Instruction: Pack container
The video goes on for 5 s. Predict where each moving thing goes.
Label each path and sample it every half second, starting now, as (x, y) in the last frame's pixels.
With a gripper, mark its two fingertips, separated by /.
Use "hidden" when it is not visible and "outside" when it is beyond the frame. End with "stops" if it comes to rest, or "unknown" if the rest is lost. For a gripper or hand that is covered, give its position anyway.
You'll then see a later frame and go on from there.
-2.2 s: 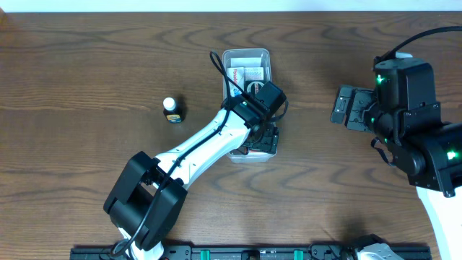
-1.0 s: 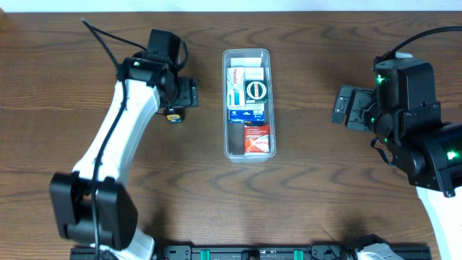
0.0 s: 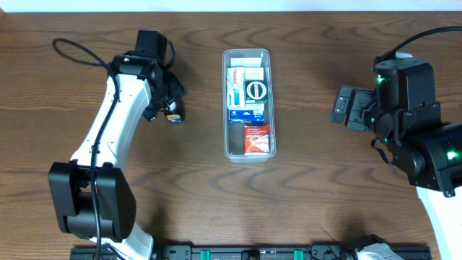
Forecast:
robot's left gripper: (159, 109)/(178, 92) (164, 115)/(170, 90) (167, 110)/(168, 90) (170, 114)/(171, 96) (174, 110)/(176, 94) (177, 107)/(178, 97) (179, 107)/(182, 99) (172, 117)/(180, 114) (187, 121)/(197, 123) (233, 132)/(242, 137) (238, 127)/(245, 132)

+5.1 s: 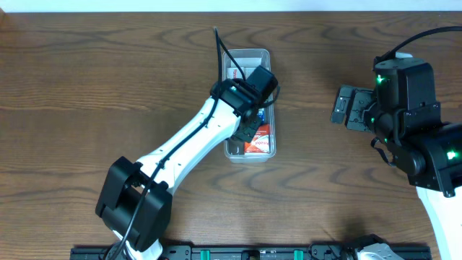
robot's left gripper: (236, 125)/(243, 129) (235, 122)/(243, 125) (234, 124)/(242, 126) (230, 123)/(250, 127) (228, 110)/(253, 114) (237, 106)/(259, 110) (234, 100)/(254, 104) (236, 100)/(254, 104) (237, 102)/(253, 106) (241, 104)/(250, 107) (239, 102)/(247, 105)

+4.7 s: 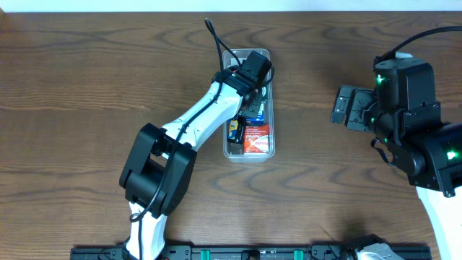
small dark bottle with white cap: (236, 130) (235, 120) (232, 126) (229, 133) (227, 142) (225, 145) (224, 148) (221, 148) stops
clear plastic container with medicine boxes: (248, 105) (245, 105) (245, 105) (243, 106) (241, 106) (241, 107) (239, 110) stops
robot's left gripper: (241, 104)/(250, 107) (238, 94)/(247, 97) (236, 102)/(244, 105) (232, 110)/(240, 113) (233, 122)/(241, 126) (226, 135)/(234, 139) (224, 140)/(232, 143) (222, 140)/(235, 145) (216, 124)/(237, 131) (101, 99)/(147, 89) (95, 99)/(141, 88)

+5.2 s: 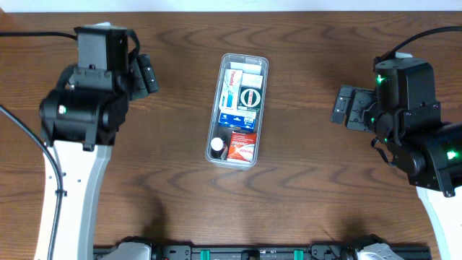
robot's left gripper: (97, 77)/(143, 67) (93, 127)/(133, 115) (106, 150)/(143, 140) (107, 157)/(144, 147) (113, 160)/(148, 151) stops
robot's right gripper: (340, 100)/(386, 109) (340, 101)/(386, 109) (340, 101)/(386, 109) (340, 101)/(386, 109) (340, 101)/(386, 109) (340, 101)/(386, 109) (341, 102)/(387, 110) (382, 137)/(427, 151) (368, 159)/(406, 172) (353, 160)/(388, 172) (344, 158)/(378, 168)

